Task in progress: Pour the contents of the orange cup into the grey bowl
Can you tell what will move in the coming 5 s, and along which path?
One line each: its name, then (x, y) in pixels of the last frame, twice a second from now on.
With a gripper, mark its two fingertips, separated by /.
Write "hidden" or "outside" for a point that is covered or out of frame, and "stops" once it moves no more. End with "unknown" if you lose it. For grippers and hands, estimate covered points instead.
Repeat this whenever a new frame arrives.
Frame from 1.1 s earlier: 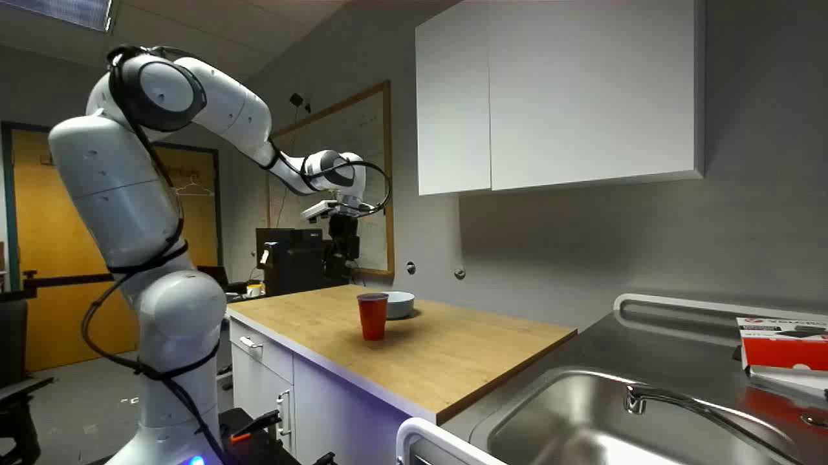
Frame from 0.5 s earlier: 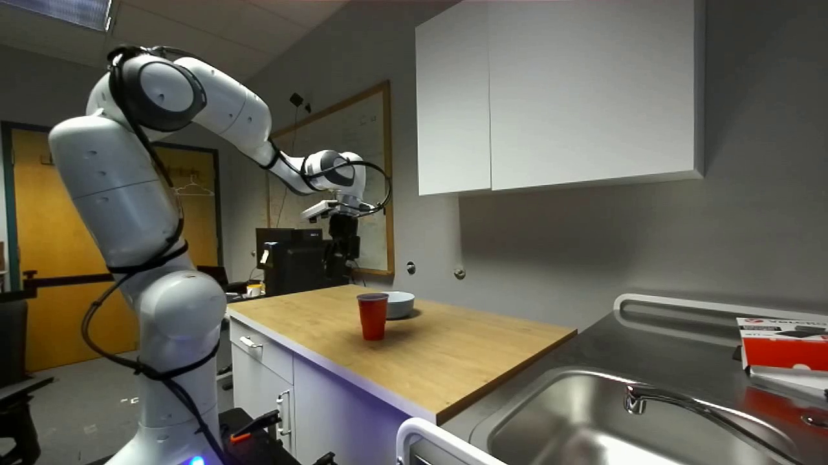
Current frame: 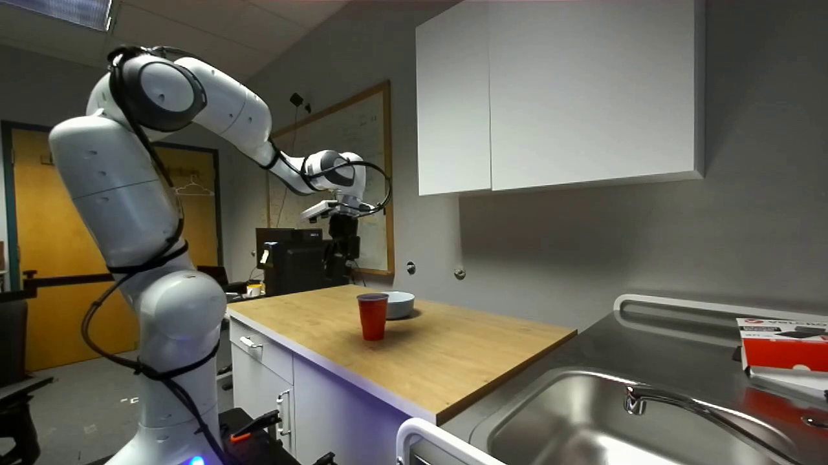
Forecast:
orange plastic cup: (373, 315) (373, 315) (373, 315) (373, 315) (373, 315) (373, 315) (373, 316) (379, 315) (382, 308) (381, 287) (381, 278)
gripper: (347, 275)/(330, 278) (347, 275)/(330, 278) (352, 280)/(338, 283) (364, 292)/(356, 291) (373, 298)/(369, 295) (376, 308)/(374, 304) (381, 313)/(379, 311) (384, 307)/(384, 306) (384, 301)/(384, 301) (381, 278)/(381, 278) (381, 263)/(381, 264)

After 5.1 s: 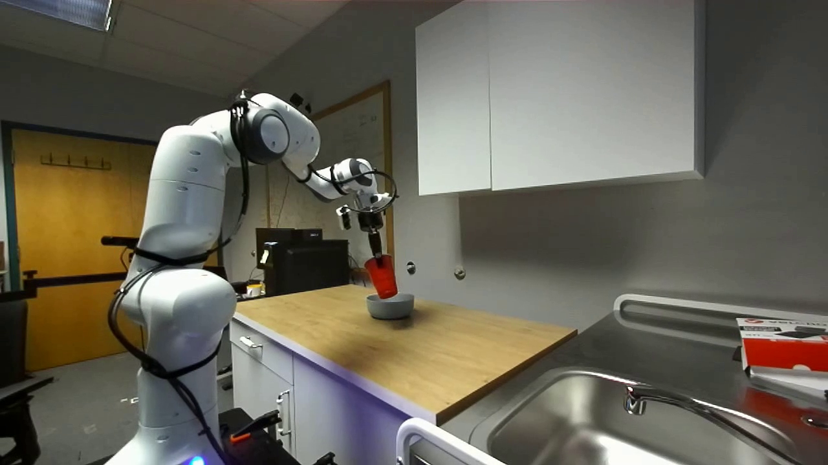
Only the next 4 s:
orange plastic cup: (382, 276) (389, 273) (396, 270) (404, 259) (404, 252) (401, 245) (402, 237) (402, 229) (402, 225)
gripper: (381, 264)/(381, 264) (386, 266)/(386, 267) (393, 258)/(394, 259) (398, 246)/(398, 247) (395, 240)/(395, 241) (391, 234)/(392, 235) (390, 230)/(391, 230) (390, 223)/(390, 223) (389, 214)/(390, 215)

